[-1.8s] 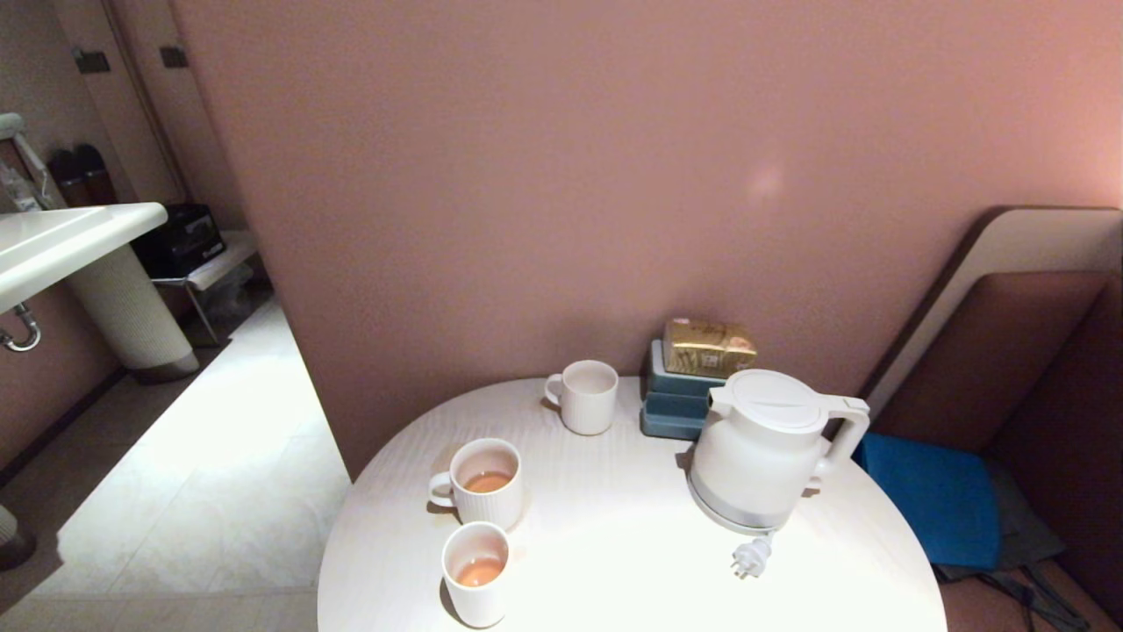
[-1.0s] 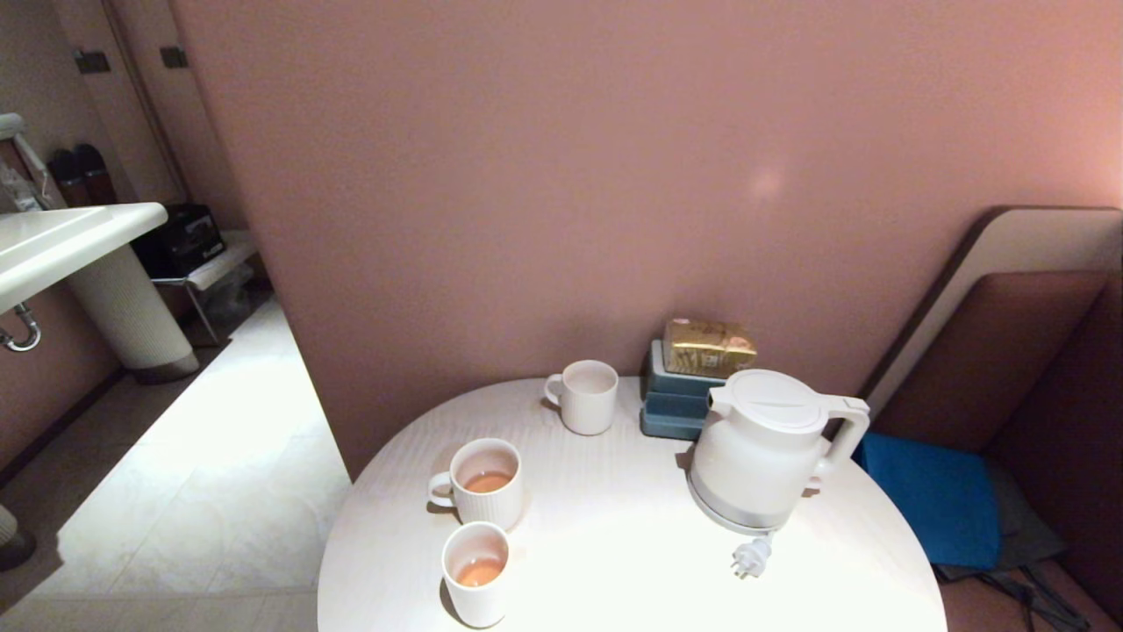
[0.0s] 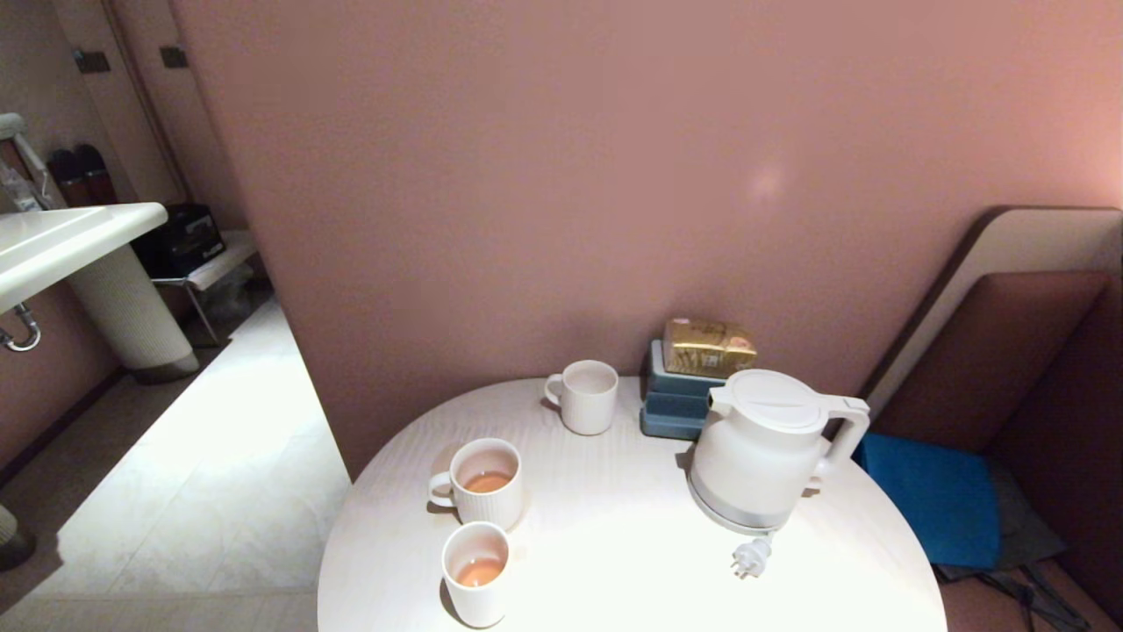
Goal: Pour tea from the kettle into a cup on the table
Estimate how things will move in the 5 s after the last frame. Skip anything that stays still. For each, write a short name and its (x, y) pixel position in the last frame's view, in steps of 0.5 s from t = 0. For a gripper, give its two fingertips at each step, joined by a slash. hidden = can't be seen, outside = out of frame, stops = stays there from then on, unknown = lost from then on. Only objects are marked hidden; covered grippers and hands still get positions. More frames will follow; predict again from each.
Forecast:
robot's left gripper: outside outside outside outside outside outside outside outside outside (25, 589)/(31, 589) (157, 453)/(162, 453)

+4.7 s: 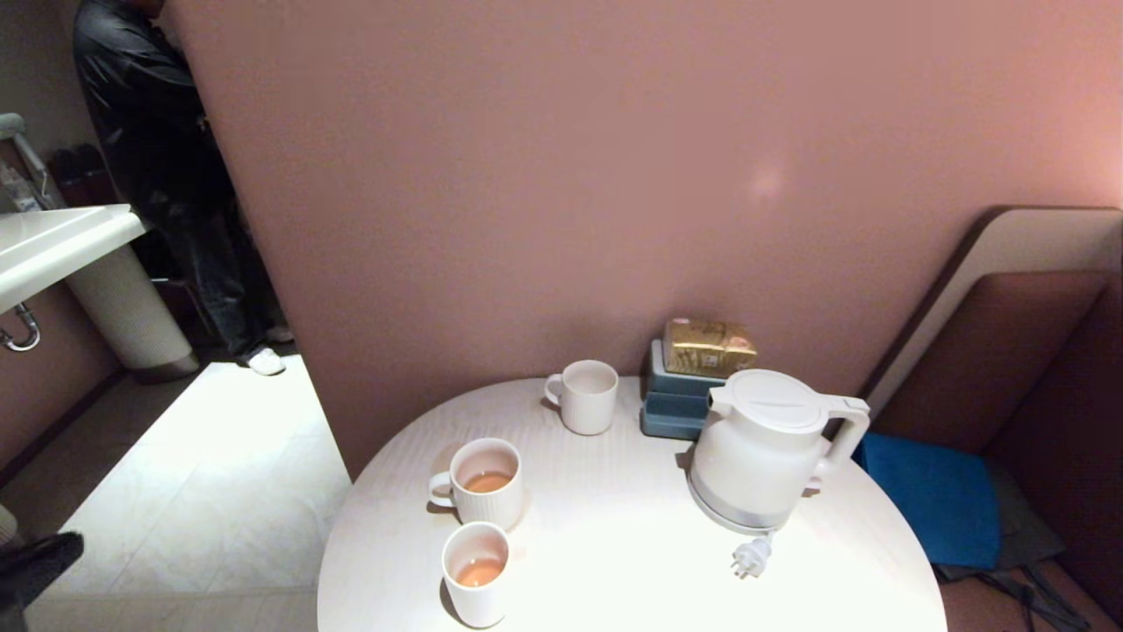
white handleless cup: (477, 574) (477, 574) (477, 574) (477, 574) (477, 574) (474, 562) (472, 549) (470, 533) stops
robot's left gripper: (81, 523)/(86, 523) (175, 453)/(179, 453) (200, 443)/(204, 443) (210, 437)/(214, 437) (201, 442)/(206, 442) (198, 445)/(203, 445) (196, 445)/(200, 445) (198, 452)/(202, 452) (243, 488)/(247, 489) (293, 520)/(296, 522) (351, 515)/(353, 517)

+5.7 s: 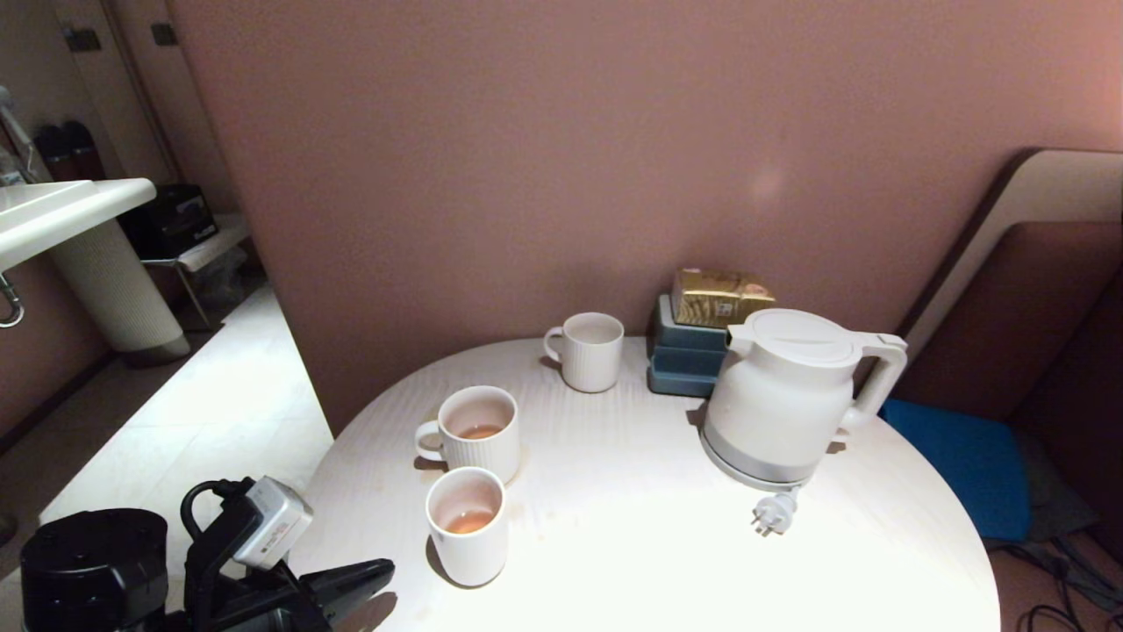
white handleless cup: (469, 525) (469, 525) (469, 525) (469, 524) (469, 524) (469, 523) (469, 520) (468, 519) (463, 514) (460, 513) (427, 474)
robot's left gripper: (388, 560)/(390, 563) (393, 560)/(409, 578) (393, 536)/(436, 585) (414, 518)/(467, 580) (439, 517)/(496, 575) (442, 501)/(502, 553) (448, 486)/(509, 536) (448, 483)/(509, 533) (456, 484)/(503, 523) (455, 485)/(501, 522) (434, 460)/(484, 493)

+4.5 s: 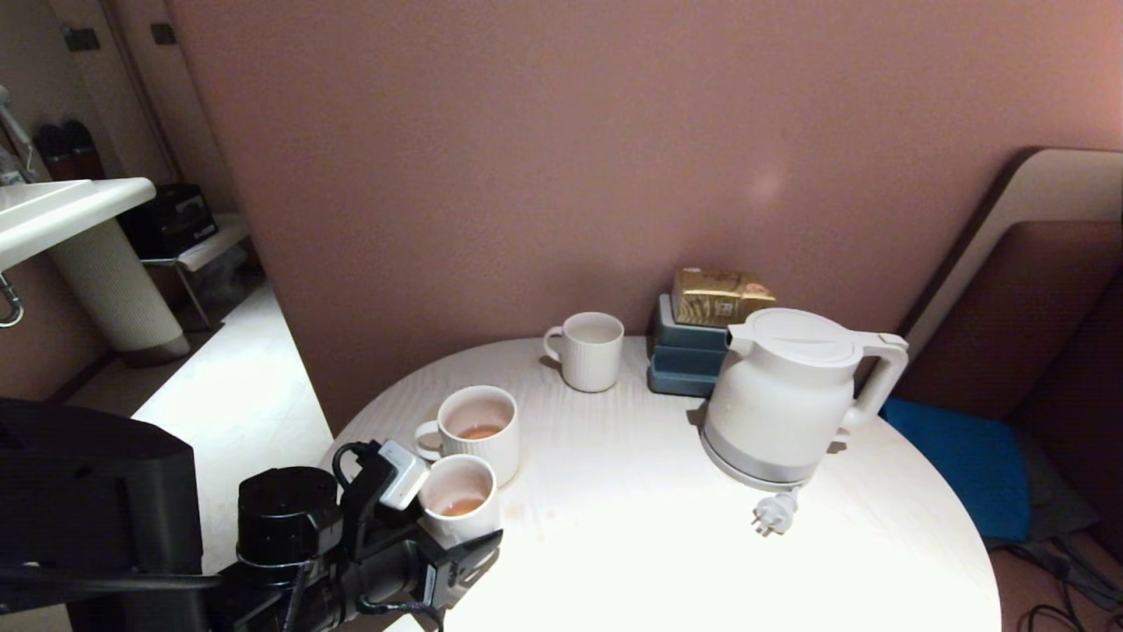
white handleless cup: (460, 513) (425, 471) (390, 430) (391, 383) (382, 363) (384, 351) (386, 338) (391, 332) (402, 337) (408, 340) (423, 348)
robot's left gripper: (454, 486)/(500, 523) (432, 456)/(481, 489) (381, 408)/(432, 432) (383, 359)/(433, 382) (369, 344)/(419, 368) (366, 340)/(416, 368) (366, 310)/(416, 341) (380, 305)/(427, 340) (388, 311)/(433, 350) (392, 313)/(433, 356) (409, 316)/(445, 363)

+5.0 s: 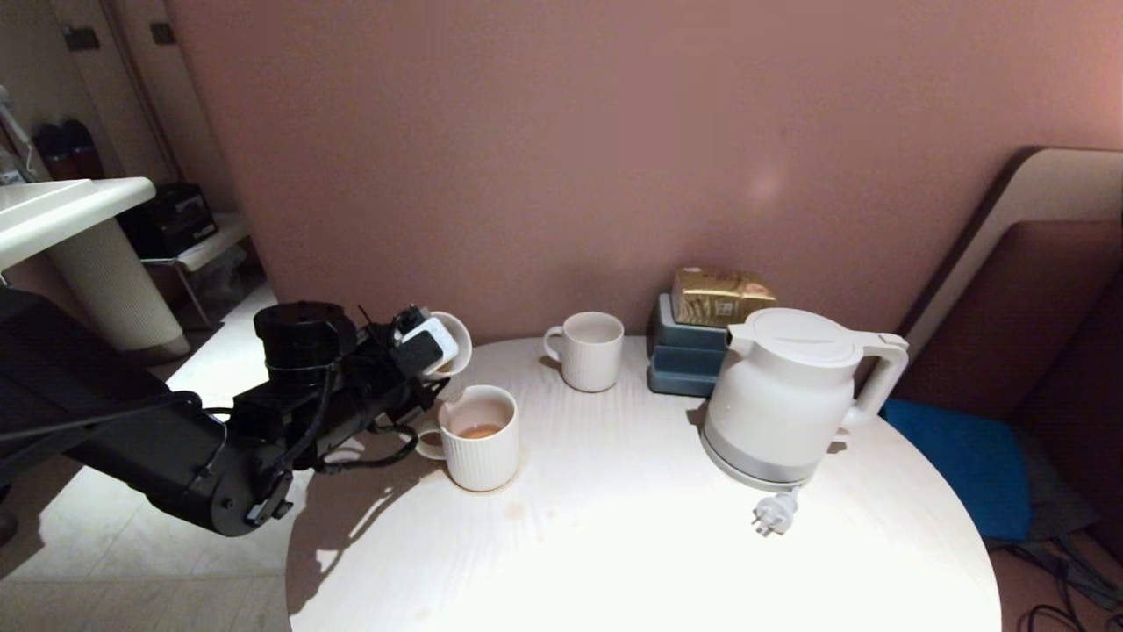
white handleless cup: (423, 348) (424, 345) (425, 342) (425, 340) (428, 332) (436, 321) (437, 313) stops
robot's left gripper: (409, 316)/(445, 363) (409, 306)/(441, 355) (411, 301)/(437, 353) (413, 299)/(433, 352) (422, 290)/(437, 344) (427, 270)/(439, 325) stops

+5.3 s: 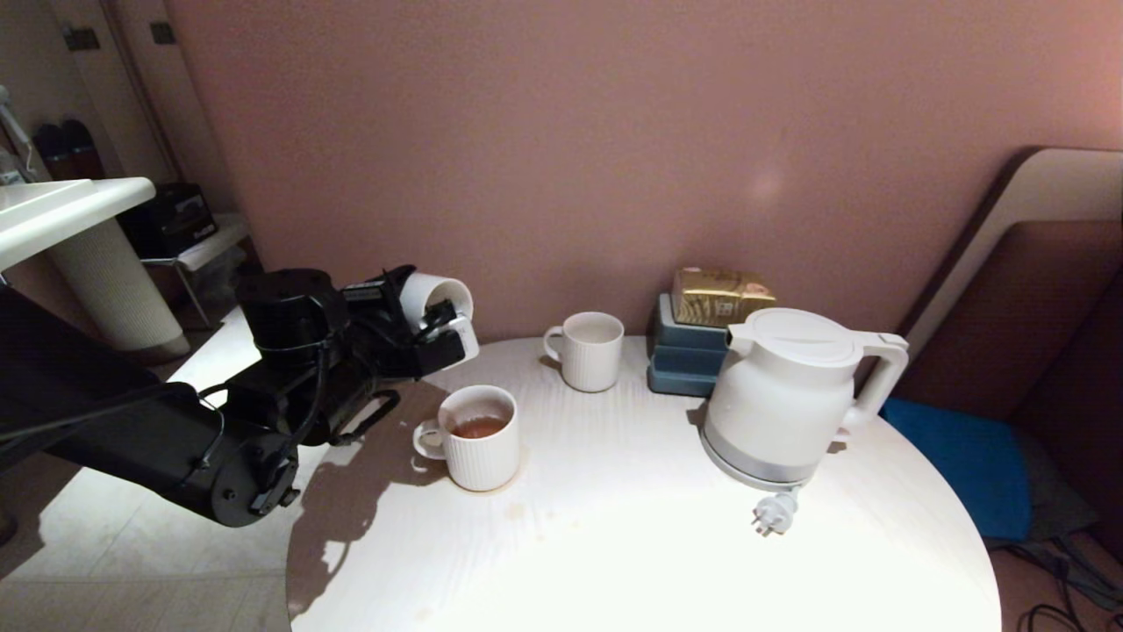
white handleless cup: (426, 305) (403, 309) (365, 316) (345, 416) (371, 508) (419, 524) (447, 539) (449, 537) (445, 539) (434, 533) (432, 532)
robot's left gripper: (410, 262)/(432, 316) (381, 276)/(425, 321) (346, 307)/(409, 319) (328, 396)/(391, 410) (361, 485)/(418, 515) (409, 495)/(463, 530) (434, 511)/(487, 547) (437, 516)/(490, 552) (430, 507)/(496, 551) (393, 501)/(467, 547) (379, 491)/(457, 535)

